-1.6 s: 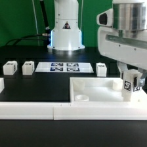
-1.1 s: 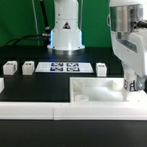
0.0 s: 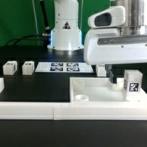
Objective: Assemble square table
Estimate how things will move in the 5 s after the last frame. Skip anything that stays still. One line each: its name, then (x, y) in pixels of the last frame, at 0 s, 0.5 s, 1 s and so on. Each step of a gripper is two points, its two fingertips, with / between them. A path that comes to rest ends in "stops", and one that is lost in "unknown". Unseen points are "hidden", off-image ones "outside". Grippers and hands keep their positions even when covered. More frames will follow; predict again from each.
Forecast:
gripper: (117, 83)/outside (123, 84)/(142, 83) (125, 83)/(138, 84) (123, 81)/(131, 85) (127, 80)/(131, 85) (130, 79)/(129, 84) (130, 79)/(129, 84) (130, 78)/(128, 87) (137, 66)/(137, 74) (137, 67)/(137, 75) (137, 67)/(137, 75)

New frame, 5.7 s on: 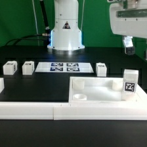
white table leg: (101, 69) (101, 69) (101, 69) (101, 69) (101, 69) (101, 69) (101, 69) (101, 69) (102, 69) (93, 63) (85, 58)
gripper: (132, 54)/outside (126, 56)/outside (111, 62)/(136, 62) (112, 64)/(136, 64) (93, 66)/(115, 65) (90, 63)/(110, 63) (93, 65)/(112, 68) (95, 68)/(114, 71) (98, 69)/(108, 71) (98, 69)/(107, 71) (80, 53)/(90, 54)

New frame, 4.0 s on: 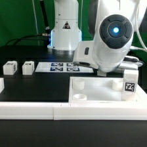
white table leg: (102, 69) (93, 63) (85, 58) (77, 53) (79, 53) (88, 58) (90, 63) (84, 66) (75, 75) (86, 76) (88, 77)
gripper: (98, 69)/(108, 71) (98, 69)/(107, 71) (80, 53)/(90, 54) (72, 50)/(82, 51) (74, 46)/(86, 47) (82, 51)/(94, 51) (93, 54)/(106, 54) (77, 52)/(90, 52) (70, 63)/(83, 65) (85, 66)/(98, 66) (80, 63)/(94, 64)

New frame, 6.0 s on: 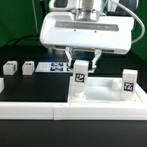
white table leg: (80, 79) (81, 82) (81, 82) (81, 82) (80, 82) stops
gripper: (75, 68)/(88, 69) (77, 72)/(89, 73) (70, 71)/(96, 74) (69, 71)/(98, 74) (64, 69)/(93, 72) (59, 68)/(88, 69) (61, 70)/(91, 71) (60, 71)/(89, 73) (60, 71)/(89, 73) (69, 72)/(81, 73) (71, 72)/(79, 74)

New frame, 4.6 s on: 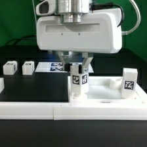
white table leg: (129, 85) (130, 85) (132, 86) (132, 87) (132, 87) (132, 87) (129, 86) (126, 86) (131, 87) stops
white table leg: (80, 82) (79, 83) (83, 84) (84, 85) (83, 85) (83, 84) (79, 84) (76, 83) (81, 85) stops
gripper: (70, 72)/(81, 73) (69, 72)/(76, 74) (77, 74)/(78, 76) (78, 72)/(79, 77) (70, 69)/(91, 72) (62, 74)/(92, 74) (60, 79)/(88, 78) (68, 78)/(81, 79) (74, 79)/(82, 83) (79, 78)/(79, 83) (77, 72)/(84, 81)

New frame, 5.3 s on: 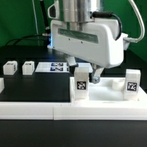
gripper: (76, 73)/(92, 81) (71, 77)/(99, 81) (73, 78)/(95, 81) (76, 79)/(86, 82) (78, 79)/(79, 82) (81, 79)/(78, 82) (82, 78)/(93, 83) (71, 80)/(98, 83) (77, 82)/(89, 84) (79, 81)/(84, 84) (86, 81)/(82, 85)

